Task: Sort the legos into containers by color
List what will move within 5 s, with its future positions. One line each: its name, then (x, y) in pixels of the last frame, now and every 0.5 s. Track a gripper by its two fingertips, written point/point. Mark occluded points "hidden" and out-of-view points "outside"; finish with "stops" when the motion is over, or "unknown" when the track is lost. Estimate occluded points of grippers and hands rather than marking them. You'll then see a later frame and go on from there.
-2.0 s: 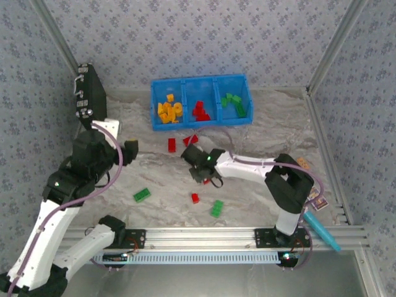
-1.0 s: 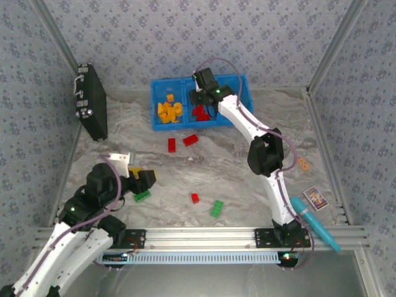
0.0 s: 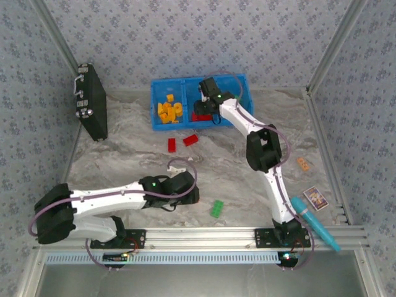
small red lego brick: (195, 198) hidden hidden hidden hidden hidden hidden (210, 114) stops
robot's left gripper: (182, 195)/(195, 194) (187, 201)/(200, 200) (195, 201)/(200, 200) (197, 182)/(201, 182) (205, 125)/(209, 124) (211, 109)/(215, 109) (209, 105)/(214, 104) (202, 113)/(211, 113) (192, 82)/(202, 83) (153, 117)/(165, 118) (134, 168)/(147, 165)
robot's right gripper: (199, 110)/(208, 108) (212, 96)/(224, 94) (232, 118)/(245, 117) (247, 156)/(260, 157) (237, 183)/(249, 186) (228, 198)/(239, 202) (224, 203)/(238, 206) (220, 205)/(235, 208) (214, 208)/(232, 212) (210, 209)/(225, 211) (226, 201)/(233, 202)

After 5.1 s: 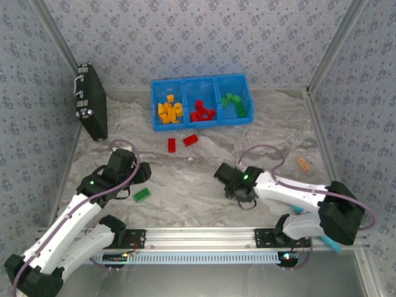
green lego brick: (142, 195) (142, 195) hidden hidden (142, 195) hidden hidden hidden hidden (232, 91) (235, 94)
robot's left gripper: (134, 171)/(147, 168) (133, 198)/(150, 184) (135, 203)/(151, 188) (136, 202)/(154, 188) (134, 200)/(153, 187) (135, 203)/(151, 193) (137, 201)/(150, 194) (139, 196)/(150, 190) (154, 163)/(164, 157) (171, 127)/(177, 120) (175, 129)/(179, 122)
robot's right gripper: (232, 193)/(238, 194) (248, 114)/(254, 115) (232, 104)/(238, 104) (226, 100)/(236, 100) (226, 97)/(237, 96) (229, 89)/(241, 88) (234, 100)/(247, 98) (236, 104)/(251, 102) (224, 123)/(239, 117) (195, 147)/(200, 127) (194, 134)/(203, 111)

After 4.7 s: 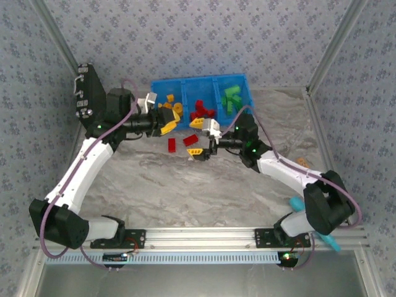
green lego brick: (232, 91) (238, 96) hidden (238, 97) (238, 97) (238, 97) (238, 97) (238, 97) (238, 97) (238, 97) hidden
red lego brick: (191, 140) (191, 140) (191, 140) (191, 140) (191, 140) (191, 140) (191, 140) (191, 143) (199, 121) (201, 111) (202, 109)
robot's left gripper: (176, 124)/(179, 118) (173, 130)/(178, 124) (165, 127)/(172, 122) (152, 129)/(160, 125) (132, 132)/(144, 128) (129, 134)/(142, 130) (129, 134)/(143, 131) (130, 134)/(144, 131) (128, 134)/(143, 131) (124, 138)/(141, 134) (138, 149)/(156, 144)
robot's right gripper: (187, 149)/(191, 126) (219, 114)/(236, 96) (212, 117)/(229, 106) (196, 149)/(202, 128) (188, 150)/(184, 130) (191, 148)/(185, 131) (194, 150)/(189, 137) (194, 147)/(192, 142) (200, 125)/(200, 119) (198, 105)/(199, 99) (199, 111)/(202, 93)

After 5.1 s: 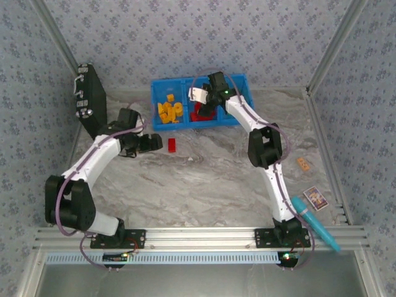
red lego brick: (171, 145) (171, 145) (171, 145) (171, 145) (170, 146) (189, 122) hidden hidden (200, 103) stops
robot's left gripper: (140, 150)/(159, 145) (152, 151)/(170, 149) (160, 142)/(177, 142) (162, 145)/(176, 144) (166, 144)/(172, 144) (186, 123)/(192, 122) (199, 86)/(205, 85) (196, 98)/(207, 97) (160, 65)/(184, 69) (104, 157)/(127, 154) (108, 150)/(129, 146)
robot's right gripper: (199, 110)/(203, 92) (206, 107)/(219, 86) (224, 151)/(246, 136) (236, 166)/(258, 158) (240, 164)/(263, 158) (243, 155)/(268, 148) (240, 158)/(263, 150) (247, 159)/(272, 150) (261, 144)/(287, 141) (263, 136)/(288, 136) (263, 144)/(287, 146)

